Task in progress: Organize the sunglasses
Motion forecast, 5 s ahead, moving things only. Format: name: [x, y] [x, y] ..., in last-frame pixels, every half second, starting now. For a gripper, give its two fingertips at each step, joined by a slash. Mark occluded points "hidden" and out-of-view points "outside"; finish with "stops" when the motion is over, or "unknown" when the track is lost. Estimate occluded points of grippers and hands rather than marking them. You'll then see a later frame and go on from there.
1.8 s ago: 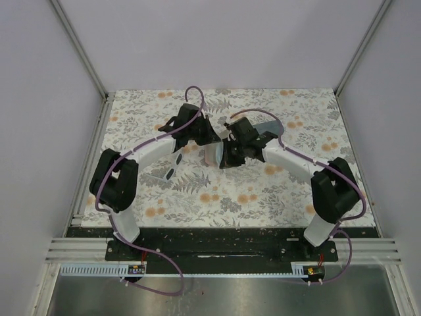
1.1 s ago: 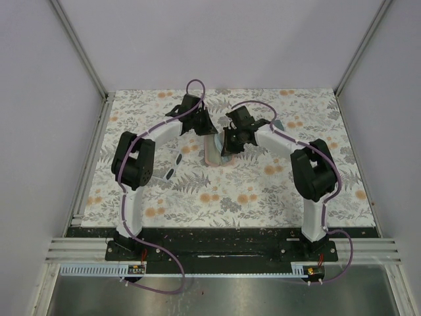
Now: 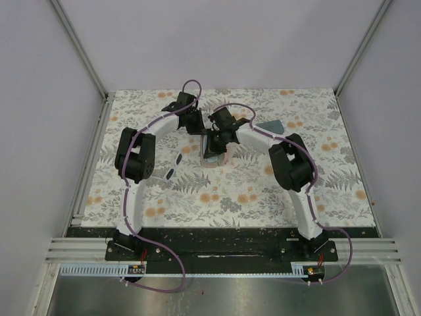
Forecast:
pink glasses case: [214, 150] [213, 149] [213, 148] [212, 146] [209, 145] stops
white-framed sunglasses: [169, 167] [169, 167] [169, 167] [169, 167] [169, 167] [169, 167] [169, 167] [169, 167] [174, 168] [193, 173] [217, 177]
robot's left gripper: [206, 133]/[206, 133] [205, 135]/[205, 135] [202, 135]/[202, 135] [201, 136]/[202, 136] [198, 135]/[202, 134] [189, 131]/[196, 129] [163, 149]/[183, 145] [166, 166]/[183, 168] [175, 167]/[177, 167] [199, 168]/[200, 169] [227, 181]/[228, 182]
robot's right gripper: [205, 157]/[205, 157] [201, 157]/[203, 157] [201, 148]/[211, 149] [224, 136]/[238, 143] [218, 139]/[226, 145] [213, 146]/[218, 149] [213, 145]/[224, 151] [216, 143]/[229, 148] [219, 145]/[232, 150] [225, 133]/[237, 135] [231, 144]/[231, 144]

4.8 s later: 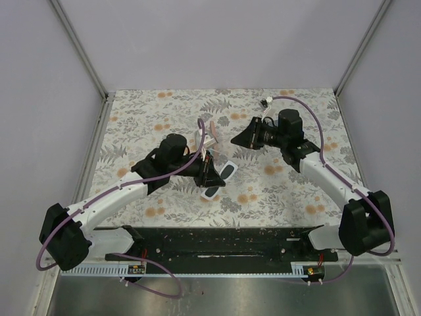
white-framed sunglasses: [217, 178] [218, 175] [218, 171] [216, 169] [218, 173] [214, 167] [200, 159] [181, 151] [167, 162] [160, 169] [162, 166]
robot's left gripper: [225, 182]/[225, 183] [232, 175]/[232, 176] [228, 172]/[229, 174] [223, 170]/[223, 172] [224, 176]/[225, 178] [222, 169]/[223, 170] [212, 149]/[213, 149] [184, 147]/[186, 147] [169, 164]/[183, 169] [156, 161]/[172, 158] [162, 167]/[168, 166]
robot's right gripper: [231, 140]/[232, 140] [222, 167]/[222, 167] [233, 162]/[234, 162] [216, 180]/[216, 180] [207, 163]/[207, 163] [210, 159]/[210, 159] [233, 146]/[233, 146] [234, 151]/[234, 151] stops

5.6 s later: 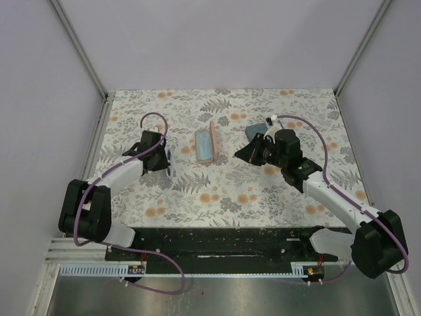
white-framed sunglasses: [169, 163] [187, 172] [192, 178] [192, 178] [190, 176] [189, 150] [202, 147] stops
robot's left gripper: [166, 165]/[167, 165] [183, 176]/[183, 176] [189, 181]/[189, 181] [187, 181]/[187, 181] [184, 181]/[189, 179] [171, 174]/[179, 169] [172, 176]/[180, 171] [173, 178]/[181, 172] [174, 178]/[182, 173] [179, 166]/[185, 161] [190, 146]/[193, 143]
robot's right gripper: [236, 153]/[236, 153] [228, 155]/[232, 157] [197, 174]/[206, 176] [191, 174]/[200, 176] [192, 174]/[192, 174] [189, 148]/[189, 148] [204, 144]/[204, 144] [208, 143]/[208, 143] [202, 145]/[207, 144] [198, 138]/[207, 137] [224, 126]/[229, 127]

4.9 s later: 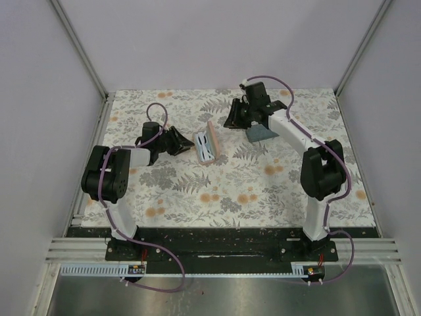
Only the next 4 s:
robot's left gripper: [190, 147]/[193, 144] [191, 146]/[193, 144] [192, 146]/[193, 145] [193, 145]/[194, 145] [193, 145]/[194, 145] [182, 145]/[183, 144] [175, 148]/[176, 147] [153, 158]/[170, 156] [154, 177]/[169, 176]
robot's right gripper: [223, 126]/[228, 127] [218, 130]/[221, 131] [213, 135]/[216, 136] [211, 136]/[212, 137] [198, 147]/[199, 147] [197, 134]/[199, 134] [200, 150]/[203, 151] [229, 149]/[246, 147] [264, 174]/[282, 173]

